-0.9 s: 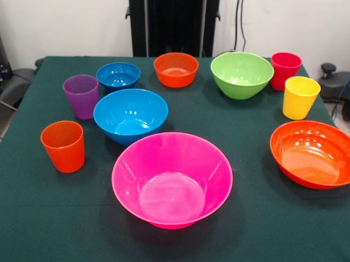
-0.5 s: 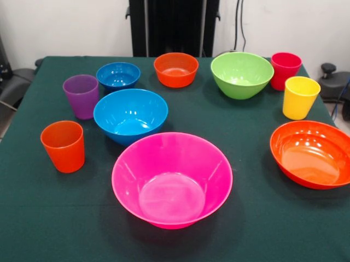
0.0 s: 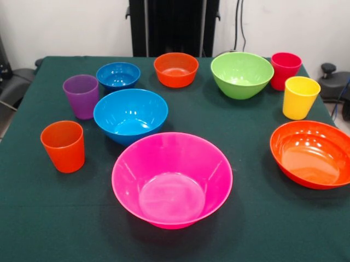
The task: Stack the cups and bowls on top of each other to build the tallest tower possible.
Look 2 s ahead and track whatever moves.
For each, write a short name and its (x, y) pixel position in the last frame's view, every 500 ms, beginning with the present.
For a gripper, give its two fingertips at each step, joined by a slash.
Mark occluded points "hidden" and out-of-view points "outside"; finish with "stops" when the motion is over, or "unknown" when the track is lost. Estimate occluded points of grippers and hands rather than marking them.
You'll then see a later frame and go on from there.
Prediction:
gripper: outside outside outside (270, 6)/(246, 4) (265, 41)/(242, 39)

